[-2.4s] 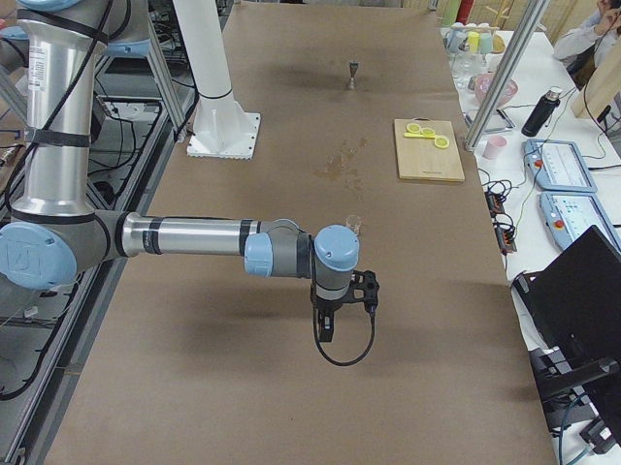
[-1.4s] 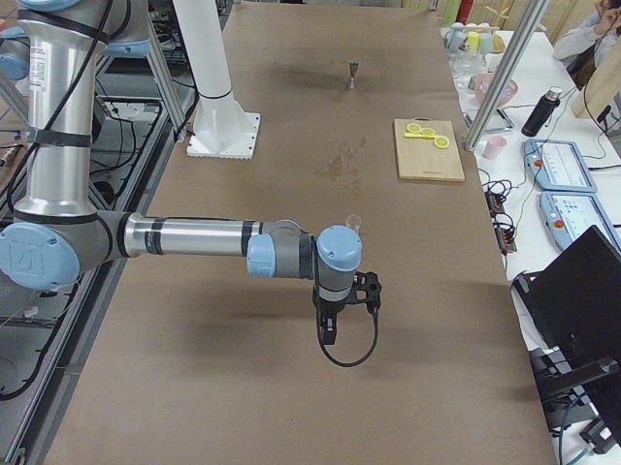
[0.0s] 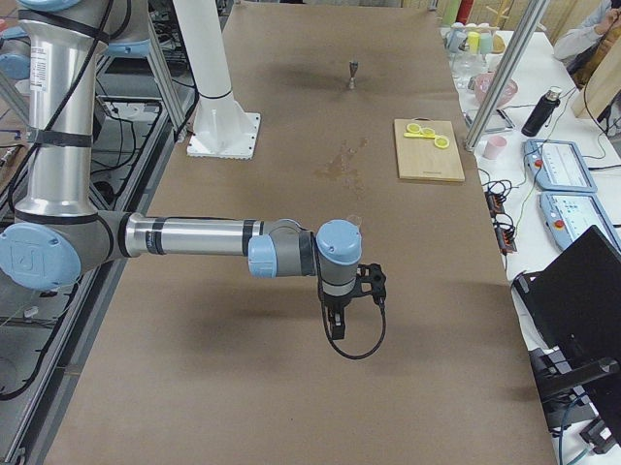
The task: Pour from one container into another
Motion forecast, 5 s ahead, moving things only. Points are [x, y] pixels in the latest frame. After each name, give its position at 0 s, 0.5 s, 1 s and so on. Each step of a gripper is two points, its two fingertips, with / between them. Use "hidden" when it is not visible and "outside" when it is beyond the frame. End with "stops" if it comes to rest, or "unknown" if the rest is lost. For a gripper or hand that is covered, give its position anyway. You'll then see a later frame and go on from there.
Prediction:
robot's left gripper: outside outside outside outside [340, 2]/[344, 10] [331, 23]/[334, 30] [321, 32]/[325, 39] [309, 35]/[313, 42] [302, 43]/[306, 50] [300, 48]/[304, 59] [306, 57]/[311, 68]
robot's right gripper: [332, 300]/[336, 334] [338, 293]/[345, 325] [341, 280]/[352, 312] [347, 266]/[363, 294] [351, 250]/[371, 276] [353, 239]/[377, 260] [350, 236]/[378, 252] [344, 234]/[375, 245] [339, 236]/[369, 244] stops

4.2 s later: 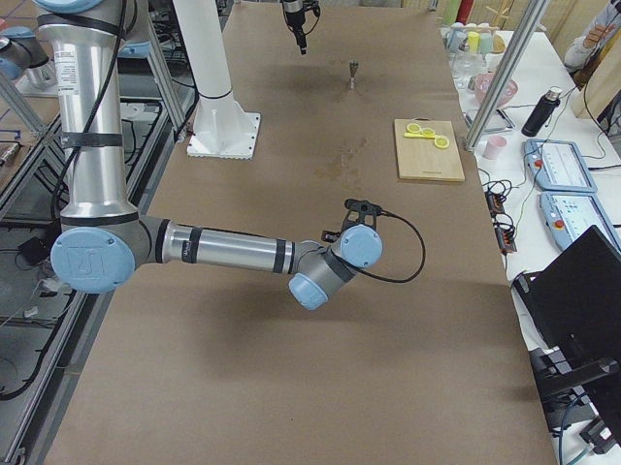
robot's left gripper: [301, 46]/[304, 55] [301, 52]/[306, 64] [314, 62]/[319, 73] [327, 65]/[330, 75] [332, 69]/[333, 80] [339, 66]/[341, 77] [345, 70]/[347, 81] [348, 70]/[351, 81] [350, 70]/[353, 80] [352, 73]/[355, 82] [354, 73]/[357, 80]
robot's right gripper: [335, 237]/[365, 245] [335, 239]/[366, 245] [335, 234]/[365, 241] [336, 224]/[365, 233] [335, 228]/[363, 233] [336, 235]/[365, 238] [339, 242]/[368, 244] [332, 237]/[360, 238] [344, 234]/[374, 237] [331, 248]/[360, 251] [320, 243]/[348, 246]

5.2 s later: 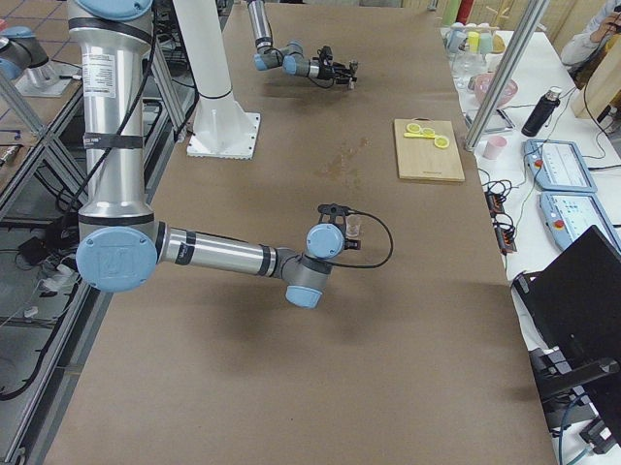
metal jigger: [353, 75] [353, 75] [353, 75] [354, 74] [356, 71] [359, 69] [362, 73] [359, 83] [348, 99] [342, 108] [339, 110]
robot's left gripper: [355, 73]/[357, 80] [356, 75]/[358, 81] [357, 75]/[359, 80] [359, 75]/[360, 79] [362, 72]/[363, 75] [366, 70]/[366, 73] [369, 76]/[368, 79] [369, 85]/[367, 88] [358, 104]/[356, 106] [348, 115]/[344, 118] [346, 115]/[342, 117]
robot's right gripper: [323, 242]/[350, 245] [331, 241]/[357, 243] [339, 238]/[364, 239] [343, 234]/[368, 235] [341, 232]/[366, 233] [340, 231]/[364, 232] [342, 231]/[366, 231] [345, 227]/[369, 228] [344, 227]/[367, 228] [343, 227]/[364, 228] [347, 226]/[360, 228]

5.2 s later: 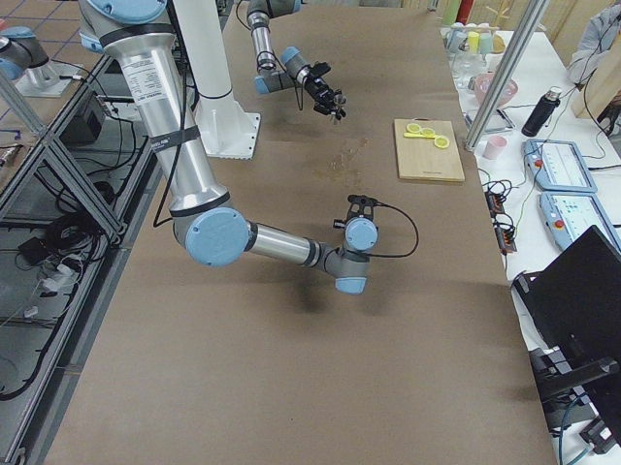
small clear glass cup: hidden hidden hidden hidden hidden [378, 158] [373, 151] [369, 143] [365, 136] [361, 124] [354, 118]
robot's right gripper: [348, 223]/[361, 225] [352, 213]/[365, 216] [360, 201]/[373, 204] [370, 188]/[384, 190] [374, 175]/[388, 176] [372, 156]/[386, 156] [369, 145]/[383, 146] [365, 145]/[379, 144] [359, 140]/[373, 139] [354, 131]/[368, 130] [348, 121]/[362, 121]

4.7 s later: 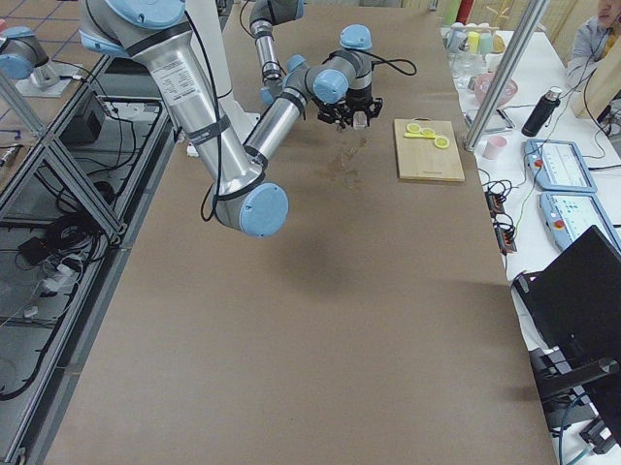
small clear glass cup: [360, 120] [351, 117] [341, 113] [337, 112] [336, 112] [340, 112] stops
robot's right gripper: [353, 126]/[367, 126] [345, 119]/[359, 119] [334, 119]/[348, 118] [329, 120]/[343, 120] [329, 120]/[343, 121] [333, 118]/[347, 119] [334, 119]/[347, 120] [333, 119]/[346, 120] [334, 118]/[347, 119] stops

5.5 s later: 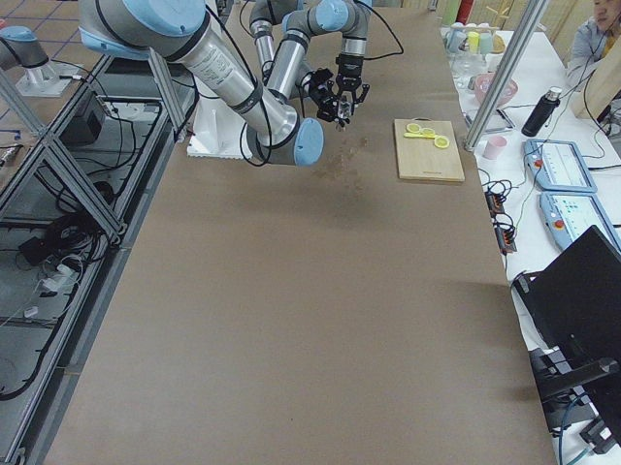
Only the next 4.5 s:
metal jigger: [341, 117] [341, 116] [341, 116] [341, 116] [341, 115] [341, 115] [342, 115] [345, 113] [354, 104] [362, 95]
robot's left gripper: [350, 123]/[346, 125] [350, 123]/[346, 125] [349, 122]/[345, 124] [349, 121]/[345, 124] [349, 121]/[345, 124] [350, 121]/[345, 124] [350, 121]/[345, 124] [352, 119]/[348, 121] [359, 112]/[355, 115] [369, 99]/[365, 102]
robot's right gripper: [337, 115]/[351, 116] [339, 114]/[352, 115] [340, 113]/[353, 114] [341, 112]/[354, 113] [341, 113]/[354, 113] [341, 111]/[354, 112] [338, 104]/[352, 104] [333, 102]/[347, 101] [335, 105]/[349, 105] [337, 110]/[351, 109]

